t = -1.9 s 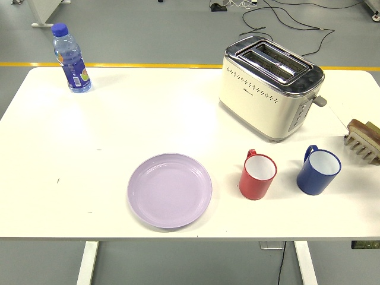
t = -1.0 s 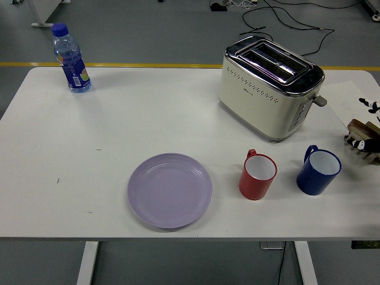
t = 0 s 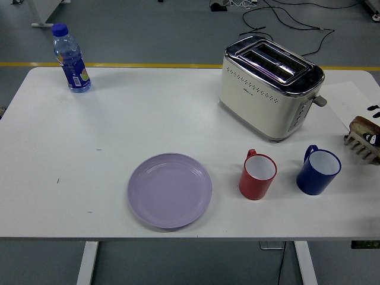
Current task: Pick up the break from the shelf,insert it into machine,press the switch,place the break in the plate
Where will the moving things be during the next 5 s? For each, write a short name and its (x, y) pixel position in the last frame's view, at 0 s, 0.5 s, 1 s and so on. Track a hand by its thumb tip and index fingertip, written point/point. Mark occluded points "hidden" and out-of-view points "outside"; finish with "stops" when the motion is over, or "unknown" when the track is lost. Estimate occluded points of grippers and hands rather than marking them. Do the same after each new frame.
slice of bread: (366, 138) (368, 136) (370, 134) (375, 117) (379, 84) (379, 53) (363, 32) (330, 24) (297, 27) (278, 34) (271, 37)
right robot hand: (363, 135)/(368, 109) (366, 134)/(367, 116) (368, 129)/(369, 113) (376, 111)/(377, 97) outside outside (367, 7)/(369, 0) (333, 2)/(337, 0) (296, 4)/(300, 1) (276, 14)/(281, 7) (268, 22)/(274, 12)

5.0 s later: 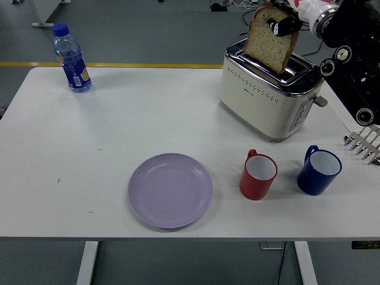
slice of bread: (271, 37) (278, 43) (281, 50) (272, 54) (264, 66) (263, 69) stops
right robot hand: (268, 22)/(274, 12) (275, 28)/(280, 18) (277, 37)/(281, 26) (271, 50)/(278, 28) (266, 47)/(274, 15) (318, 24)/(322, 5) (363, 30)/(358, 23) (359, 80)/(348, 72) (345, 97)/(334, 91) (331, 106)/(319, 101) (327, 108)/(316, 104)

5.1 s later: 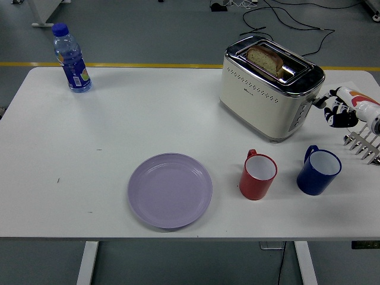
slice of bread: (263, 69) (263, 69) (263, 73) (263, 77) (263, 76) (264, 68) stops
grey toaster lever: (319, 103) (319, 103) (317, 108) (314, 112) (314, 111) (319, 102) stops
right robot hand: (327, 109)/(315, 104) (328, 106)/(317, 103) (329, 111)/(317, 108) (328, 115)/(317, 113) (332, 113)/(321, 112) (346, 92)/(337, 87) (328, 61)/(327, 40) (278, 54)/(285, 19) (256, 57)/(262, 25) (252, 57)/(255, 31) (255, 57)/(259, 37)

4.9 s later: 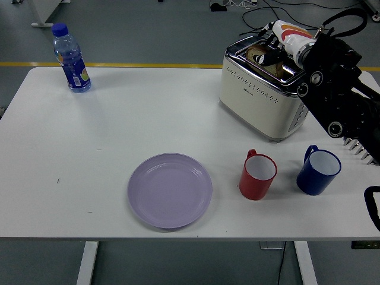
slice of bread: (264, 68) (264, 67) (264, 68) (270, 56) (281, 31) (271, 20) (236, 47) (208, 114) (184, 165) (169, 181) (164, 182)
right robot hand: (254, 57)/(258, 36) (258, 58)/(261, 43) (257, 58)/(260, 46) (264, 40)/(265, 31) (277, 11)/(280, 5) (271, 1)/(275, 0) (232, 20)/(238, 13) (203, 89)/(203, 78) (177, 142)/(176, 129) (163, 158)/(162, 145) (159, 158)/(159, 146)

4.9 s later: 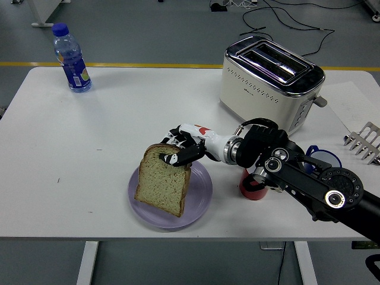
slice of bread: (164, 180) (162, 190) (156, 195) (148, 193) (147, 192) (149, 195) stops
purple plate: (170, 191) (168, 195) (164, 199) (157, 199) (154, 198) stops
right robot hand: (160, 156)/(160, 144) (157, 166)/(157, 154) (153, 172)/(151, 160) (151, 171)/(145, 158) (156, 166)/(144, 145) (148, 129)/(141, 96) (197, 31)/(176, 18) outside outside outside outside

